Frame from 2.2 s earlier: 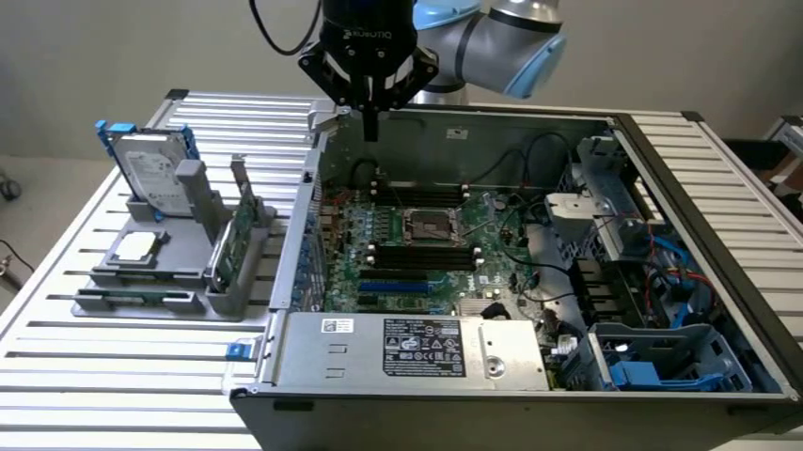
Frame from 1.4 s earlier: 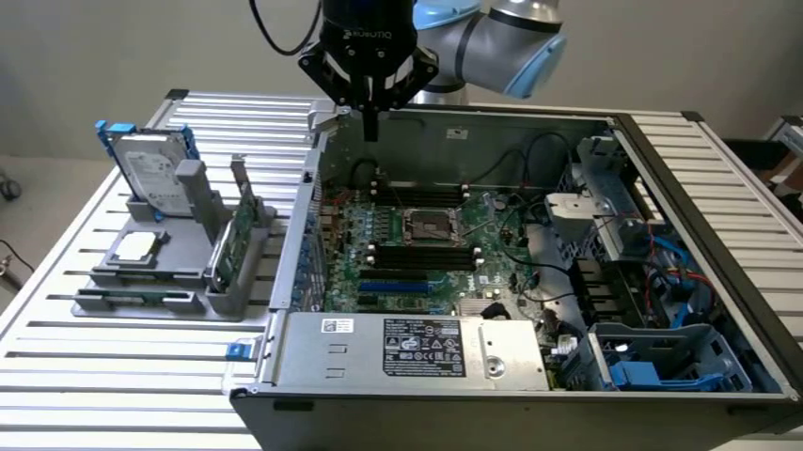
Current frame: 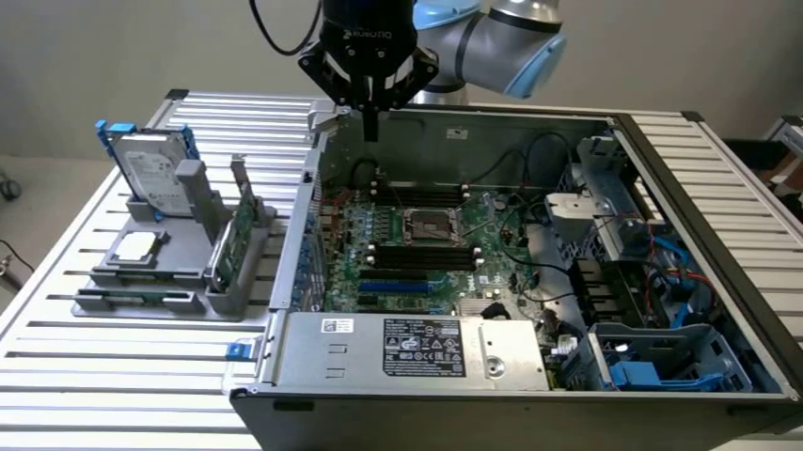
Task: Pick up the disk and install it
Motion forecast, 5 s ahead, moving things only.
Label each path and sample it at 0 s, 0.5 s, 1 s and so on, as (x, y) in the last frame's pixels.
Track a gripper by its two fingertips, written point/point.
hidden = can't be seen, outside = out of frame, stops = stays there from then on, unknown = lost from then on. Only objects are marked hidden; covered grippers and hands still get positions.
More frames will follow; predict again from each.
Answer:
gripper: (376, 144)/(375, 144) (376, 144)/(375, 144) (361, 143)/(360, 143) (340, 140)/(340, 140) (320, 136)/(319, 135) (300, 131)/(299, 131) (280, 127)/(279, 127) (260, 124)/(259, 124) (240, 124)/(240, 124) (222, 123)/(221, 123) (205, 122)/(204, 122)

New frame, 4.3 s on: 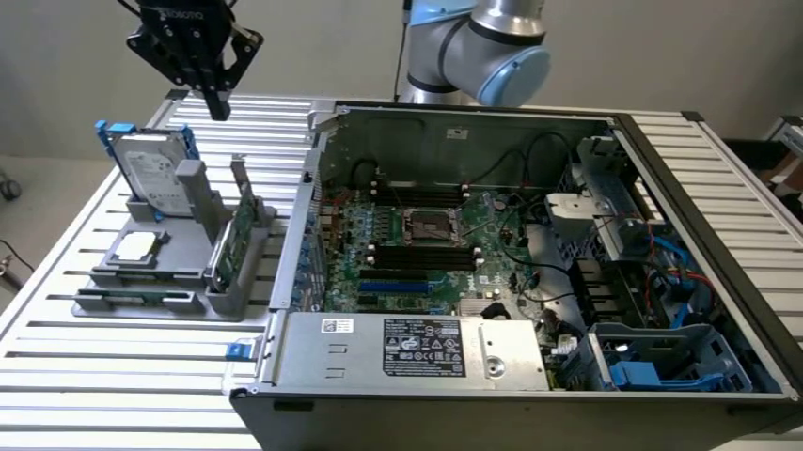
gripper: (229, 124)/(228, 124) (211, 122)/(211, 122) (195, 120)/(195, 120) (180, 117)/(179, 117) (165, 115)/(164, 115) (149, 113)/(149, 113) (132, 114)/(131, 114) stops

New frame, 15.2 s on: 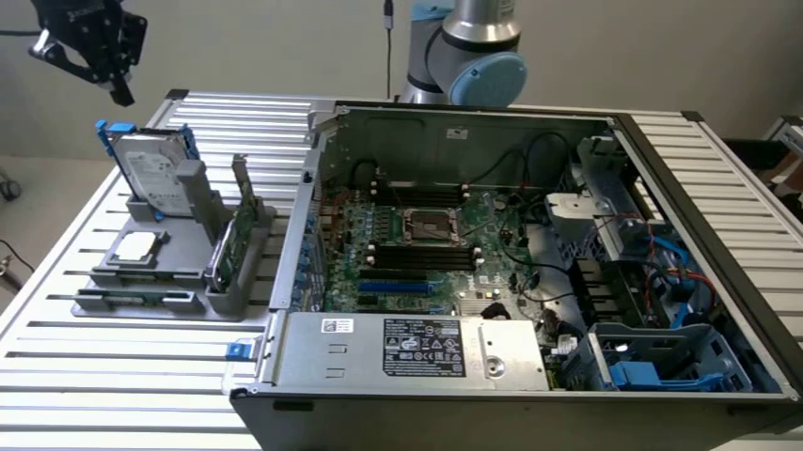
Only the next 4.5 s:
gripper: (128, 107)/(127, 107) (128, 108)/(127, 109) (127, 110)/(127, 110) (127, 111)/(126, 111) (126, 113)/(125, 113) (125, 115)/(124, 115) (124, 117)/(124, 117) (122, 117)/(121, 118) (125, 113)/(117, 122) (128, 113)/(113, 130)

